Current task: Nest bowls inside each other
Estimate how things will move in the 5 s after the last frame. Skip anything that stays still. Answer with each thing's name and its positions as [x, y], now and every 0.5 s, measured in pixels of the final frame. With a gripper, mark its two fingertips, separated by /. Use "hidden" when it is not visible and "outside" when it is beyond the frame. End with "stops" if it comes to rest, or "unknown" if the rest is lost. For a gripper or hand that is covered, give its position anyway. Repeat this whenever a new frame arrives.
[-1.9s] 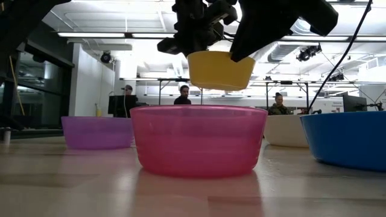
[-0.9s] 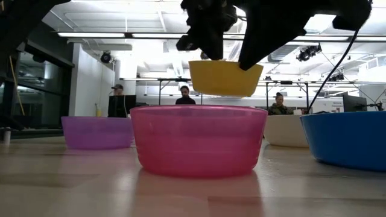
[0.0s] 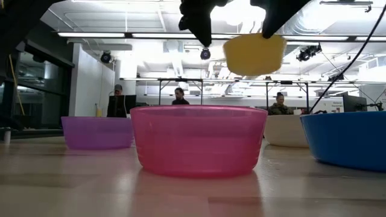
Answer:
yellow bowl: [255, 55] [278, 73] [294, 81] [299, 80] [304, 102] [303, 115] [301, 122] [299, 126] hidden hidden hidden
robot's left gripper: [207, 47]/[208, 45] [198, 37]/[198, 35] [190, 49]/[190, 47] [167, 54]/[167, 53] [163, 59]/[163, 57] [166, 57]/[166, 55] [166, 57]/[166, 55] [166, 57]/[166, 55] stops
robot's right gripper: [268, 38]/[268, 38] [291, 54]/[291, 54] [303, 71]/[303, 71] [304, 60]/[304, 61] [309, 90]/[309, 90] [304, 103]/[304, 103] [304, 112]/[304, 112] [303, 113]/[303, 113] [303, 116]/[303, 116] [301, 126]/[301, 126] [303, 125]/[300, 125]

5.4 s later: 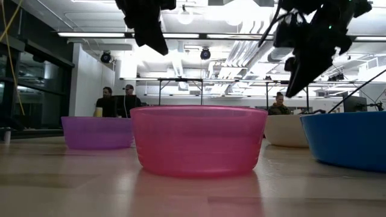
robot's left gripper: [167, 55]/[167, 52] [149, 59]/[148, 58] [116, 96]/[113, 96] [105, 101]/[106, 101] [80, 97]/[83, 96] [78, 97]/[84, 95] [82, 97]/[89, 96] [60, 103]/[67, 103] [62, 111]/[69, 112] [60, 116]/[67, 116] [60, 119]/[67, 120]
robot's right gripper: [291, 93]/[288, 95] [285, 75]/[281, 79] [276, 53]/[272, 59] [273, 50]/[270, 56] [274, 49]/[271, 56] [274, 49]/[270, 55] [266, 50]/[263, 54] stops

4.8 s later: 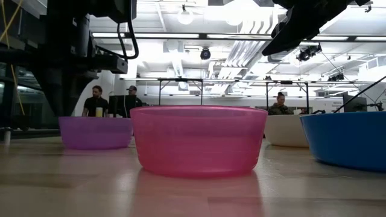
translucent purple bowl: [96, 133] [94, 133] [96, 133] [96, 133] [97, 133] [98, 133] [130, 110] [161, 88] [159, 86] [172, 79] [179, 81]
robot's left gripper: [62, 116]/[69, 116] [58, 132]/[65, 132] [60, 131]/[68, 131] [67, 123]/[74, 123] [67, 123]/[74, 123] [70, 123]/[71, 123] [86, 117]/[86, 117] [138, 87]/[139, 87] [145, 87]/[145, 87] [158, 85]/[158, 85] [163, 86]/[163, 86]
robot's right gripper: [267, 49]/[264, 53] [267, 50]/[264, 53] [267, 49]/[263, 53] [267, 49]/[263, 53] [267, 49]/[263, 53] [267, 49]/[263, 53] [269, 47]/[264, 52] [272, 46]/[266, 50] [269, 34]/[262, 38] [243, 54]/[239, 54] [230, 39]/[225, 39]

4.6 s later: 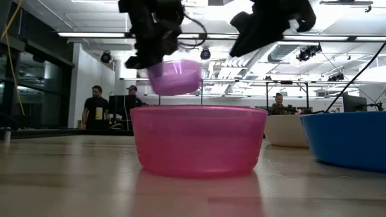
translucent purple bowl: [174, 77] [180, 82] [184, 78] [188, 72] [188, 71] [180, 66] [175, 63] [175, 59] [174, 55] [170, 58] [164, 62]
robot's left gripper: [160, 82]/[160, 82] [165, 87]/[165, 87] [183, 80]/[183, 80] [187, 77]/[187, 77] [190, 76]/[190, 76] [179, 74]/[179, 74] [179, 71]/[179, 71] [180, 67]/[180, 67] [180, 66]/[180, 66] [181, 64]/[181, 64] [167, 72]/[167, 72]
robot's right gripper: [236, 54]/[232, 54] [232, 40]/[227, 41] [234, 50]/[227, 49] [236, 47]/[227, 45] [233, 32]/[225, 31] [227, 51]/[220, 49] [223, 32]/[214, 31] [219, 24]/[210, 24] [219, 24]/[211, 24] [219, 14]/[210, 15] [226, 32]/[218, 33]

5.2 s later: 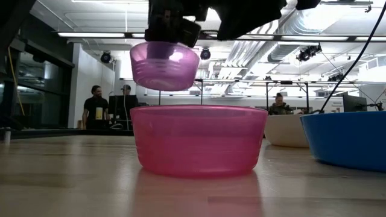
translucent purple bowl: [165, 66] [172, 73] [178, 80] [183, 83] [187, 85] [196, 84] [201, 83] [200, 81] [188, 79] [178, 76] [181, 65]
robot's left gripper: [162, 75]/[162, 75] [159, 78]/[159, 78] [161, 81]/[161, 81] [162, 85]/[162, 85] [164, 83]/[164, 83] [173, 83]/[173, 83] [172, 84]/[172, 84] [178, 83]/[178, 83] [175, 83]/[175, 83] [164, 76]/[164, 76] [169, 70]/[169, 70]
robot's right gripper: [230, 38]/[222, 38] [230, 38]/[223, 40] [216, 51]/[211, 52] [208, 58]/[204, 57] [207, 58]/[204, 56] [206, 56]/[205, 54] [208, 68]/[206, 65] [208, 82]/[205, 78] [209, 70]/[208, 65] [227, 42]/[222, 39] [233, 39]/[227, 37]

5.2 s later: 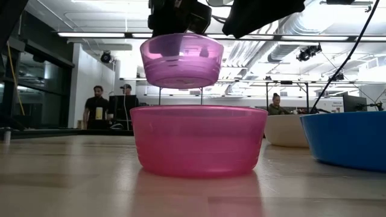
translucent purple bowl: [182, 61] [182, 61] [182, 61] [182, 60] [178, 57] [179, 55] [185, 51] [188, 43] stops
robot's left gripper: [174, 69]/[174, 69] [177, 69]/[177, 69] [176, 68]/[176, 68] [176, 68]/[176, 68] [175, 67]/[175, 67] [176, 65]/[176, 65] [181, 63]/[181, 63] [184, 59]/[184, 59] stops
robot's right gripper: [234, 37]/[226, 34] [237, 33]/[228, 31] [242, 29]/[232, 27] [230, 27]/[224, 27] [228, 36]/[221, 36] [219, 30]/[213, 31] [226, 28]/[218, 31] [229, 25]/[220, 29] [232, 29]/[223, 32] stops

